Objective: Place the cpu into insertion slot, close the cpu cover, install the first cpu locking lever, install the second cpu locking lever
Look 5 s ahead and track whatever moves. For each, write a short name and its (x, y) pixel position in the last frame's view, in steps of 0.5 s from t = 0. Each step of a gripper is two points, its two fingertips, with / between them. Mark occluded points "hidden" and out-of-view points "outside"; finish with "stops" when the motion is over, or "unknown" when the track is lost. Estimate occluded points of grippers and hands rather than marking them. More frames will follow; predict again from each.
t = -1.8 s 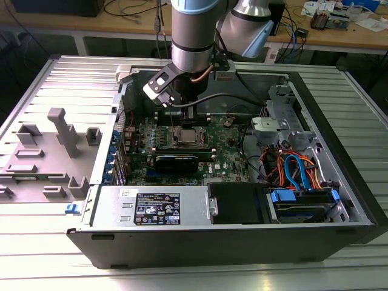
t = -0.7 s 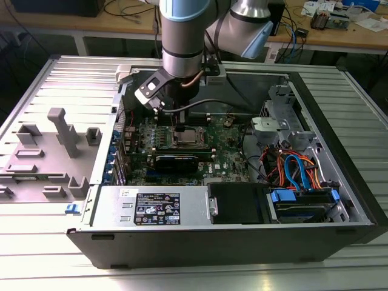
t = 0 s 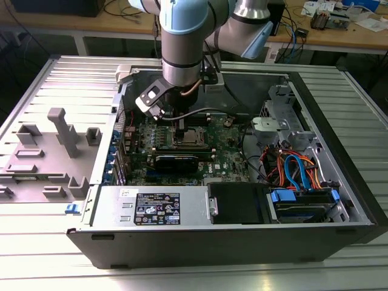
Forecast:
gripper: (180, 136)/(180, 136) (179, 137)/(179, 137) (179, 138)/(179, 138) (180, 137)/(179, 137) (182, 136)/(182, 136) (189, 136)/(189, 136) (193, 136)/(193, 136) (193, 136)/(193, 136) (193, 136)/(193, 135) (194, 134)/(194, 134) (194, 132)/(194, 132)

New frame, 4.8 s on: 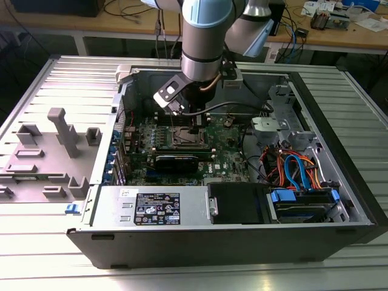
gripper: (194, 133)/(194, 133) (194, 131)/(194, 131) (194, 129)/(194, 128) (195, 124)/(194, 124) stops

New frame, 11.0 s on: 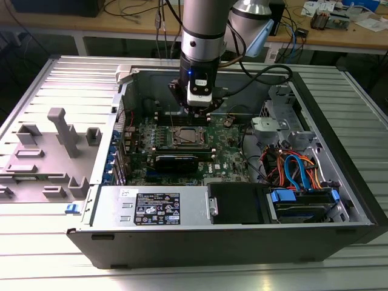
gripper: (192, 122)/(192, 122) (192, 122)/(192, 122) (192, 122)/(192, 122) (192, 122)/(192, 122) (191, 122)/(191, 122) (188, 122)/(188, 122) (184, 122)/(184, 122) (181, 122)/(181, 122) (184, 122)/(184, 122) stops

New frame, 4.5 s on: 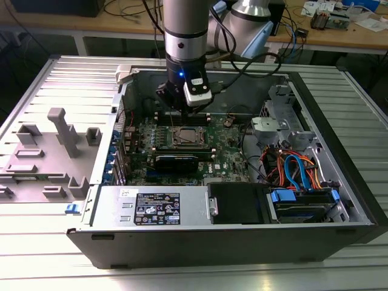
gripper: (185, 122)/(185, 122) (185, 122)/(185, 122) (185, 122)/(185, 122) (183, 122)/(183, 122) (183, 122)/(183, 122) (178, 122)/(178, 122) (174, 122)/(174, 122) (174, 122)/(174, 122) (173, 122)/(173, 122) (169, 122)/(168, 122) (166, 121)/(166, 121)

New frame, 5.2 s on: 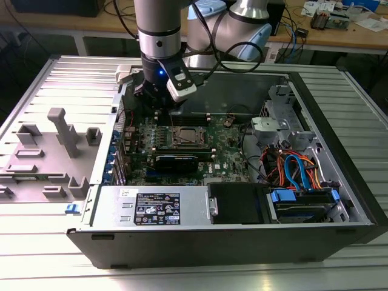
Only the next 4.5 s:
metal cpu locking lever: (172, 119) (172, 119) (172, 119) (172, 119) (175, 119) (178, 119) (182, 120) stops
gripper: (166, 120)/(165, 120) (165, 115)/(165, 115) (164, 114)/(164, 114) (166, 113)/(166, 113) (173, 112)/(173, 112) (177, 113)/(177, 113) (177, 113)/(177, 113) (177, 113)/(177, 113) (177, 114)/(177, 114) (180, 115)/(180, 115)

